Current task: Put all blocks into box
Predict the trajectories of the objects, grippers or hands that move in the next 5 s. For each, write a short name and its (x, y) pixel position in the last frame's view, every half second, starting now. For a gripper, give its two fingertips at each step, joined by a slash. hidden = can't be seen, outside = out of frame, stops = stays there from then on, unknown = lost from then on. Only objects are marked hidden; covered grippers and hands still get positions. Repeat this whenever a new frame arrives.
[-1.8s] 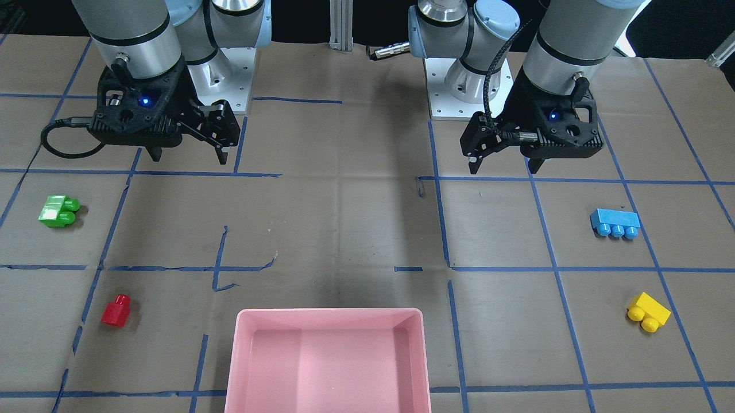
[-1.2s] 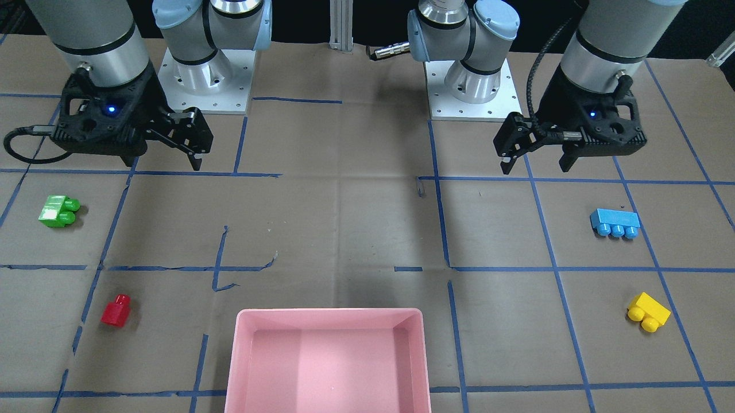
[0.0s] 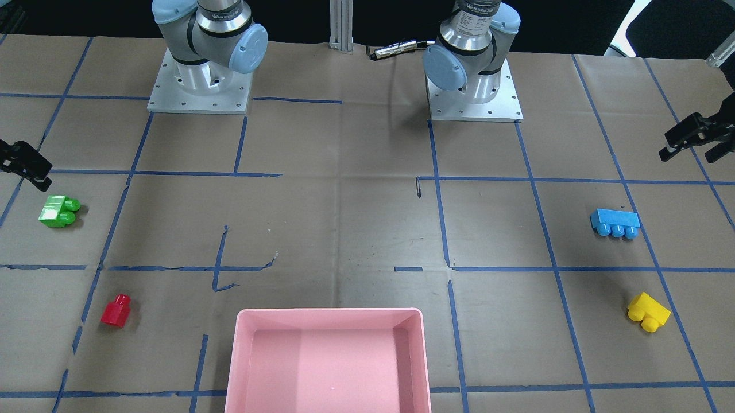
green block: (60, 211) (60, 211) (60, 211) (59, 212) (59, 213) (59, 213) hidden hidden hidden hidden (247, 336)
robot's left gripper: (705, 163)/(662, 157) (699, 176)/(659, 148) (693, 189)/(668, 152) (658, 211)/(642, 177) (628, 231)/(615, 198) (621, 239)/(610, 207) (615, 240)/(605, 208) (606, 238)/(597, 206) (609, 242)/(600, 210) (609, 244)/(600, 213) (605, 240)/(599, 218)
robot's right gripper: (41, 188)/outside (49, 198)/(3, 190) (54, 215)/(9, 212) (68, 212)/(25, 210) (77, 207)/(35, 206) (76, 204)/(38, 203) (70, 206)/(41, 205) (26, 200)/outside outside (46, 222)/(2, 222) (212, 284)/(169, 291)

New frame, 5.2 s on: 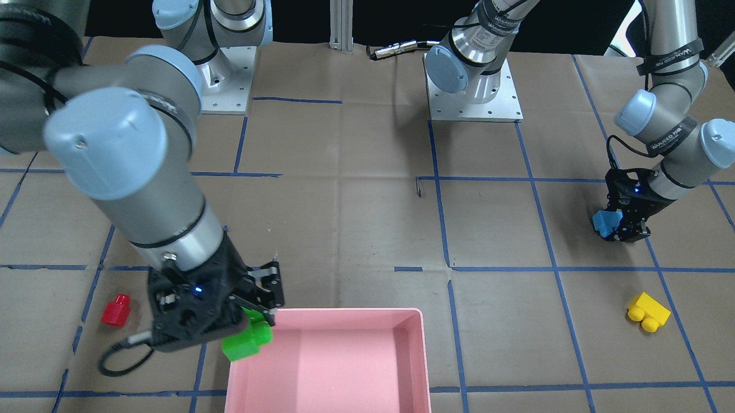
green block: (247, 336) (278, 353) (309, 371) (330, 382) (330, 381) stops
blue block: (612, 224) (634, 223) (655, 222) (658, 237) (625, 283) (591, 329) (476, 344) (396, 360) (387, 377) (378, 394) (375, 397)
red block: (116, 311) (116, 311) (116, 311) (116, 311) (116, 311) (116, 311) (116, 311) (116, 311) (116, 311) (116, 311) (131, 295)
robot's left gripper: (606, 240)/(600, 219) (616, 240)/(609, 219) (659, 240)/(645, 218) (670, 259)/(648, 235) (641, 308)/(610, 284) (576, 347)/(539, 330) (473, 357)/(434, 352) (405, 380)/(369, 379) (386, 394)/(352, 393) (410, 392)/(355, 391) (522, 383)/(461, 385)
robot's right gripper: (258, 309)/(215, 320) (342, 355)/(303, 366) (360, 354)/(308, 370) (302, 343)/(238, 359) (152, 302)/(84, 310) (122, 300)/(64, 301) (126, 301)/(75, 299) (135, 302)/(89, 299) (132, 307)/(92, 304) (122, 308)/(104, 307) (113, 287)/(94, 286)

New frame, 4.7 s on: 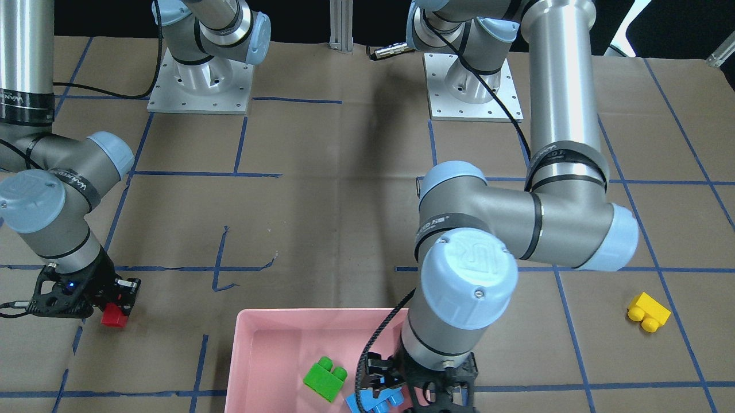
red block: (116, 311) (138, 287) (194, 291) (316, 352) (335, 367) (343, 358) (345, 345) stops
robot's left gripper: (434, 389)/(376, 389) (565, 382)/(504, 383) (689, 363)/(637, 372) outside/(719, 348) (711, 294)/(699, 328) (675, 291)/(671, 326) (658, 299)/(653, 334) (651, 301)/(644, 335) (650, 300)/(643, 334) (652, 298)/(644, 331) (655, 296)/(647, 327)
robot's right gripper: (120, 306)/(103, 305) (121, 272)/(102, 272) (200, 271)/(180, 274) (319, 340)/(298, 343) (348, 365)/(307, 370) (354, 362)/(297, 370) (344, 354)/(286, 362) (283, 265)/(221, 274) (247, 183)/(182, 189) (243, 155)/(181, 160) (243, 150)/(182, 154)

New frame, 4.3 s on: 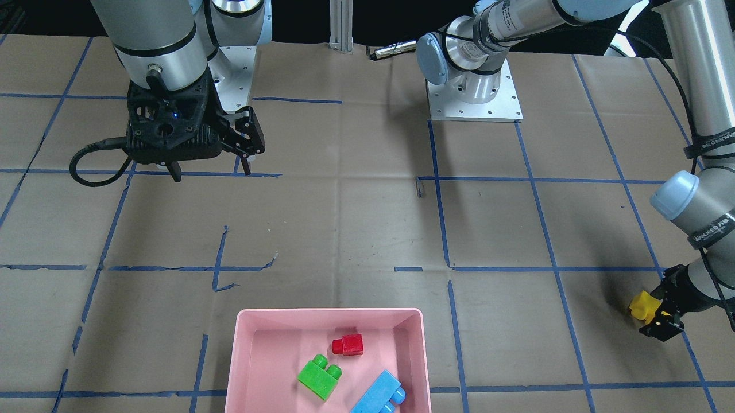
yellow block: (649, 309) (650, 306) (651, 304) (666, 304) (689, 305) (690, 312) (620, 329) (494, 349) (409, 366) (405, 377) (401, 389)
robot's left gripper: (651, 299)/(643, 332) (654, 296)/(646, 329) (653, 297)/(646, 323) (647, 299)/(644, 313) (675, 302)/(672, 315) (715, 308)/(706, 322) (610, 320)/(592, 329) (459, 326)/(436, 328) (403, 357)/(382, 358) (392, 378)/(371, 379) (409, 380)/(359, 381)
robot's right gripper: (243, 158)/(180, 163) (244, 152)/(183, 156) (233, 141)/(173, 144) (217, 132)/(158, 132) stops

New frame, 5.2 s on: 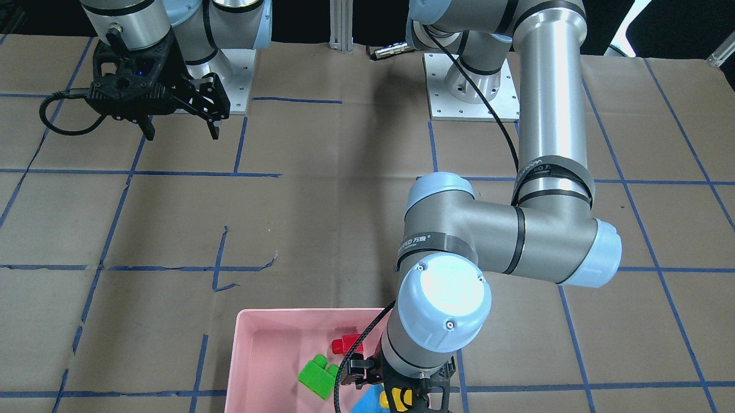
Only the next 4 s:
robot's left gripper: (416, 378)/(360, 380) (487, 359)/(427, 365) (552, 269)/(494, 271) (545, 199)/(487, 199) (536, 185)/(478, 184) (533, 178)/(476, 176) (532, 175)/(475, 172) (533, 171)/(476, 169) (536, 167)/(479, 166)
robot's right gripper: (213, 129)/(153, 129) (212, 129)/(153, 128) (208, 130)/(148, 128) (205, 130)/(145, 128) (205, 131)/(144, 129) (205, 131)/(145, 129) (205, 131)/(145, 129) (205, 131)/(144, 129) (200, 132)/(139, 130)

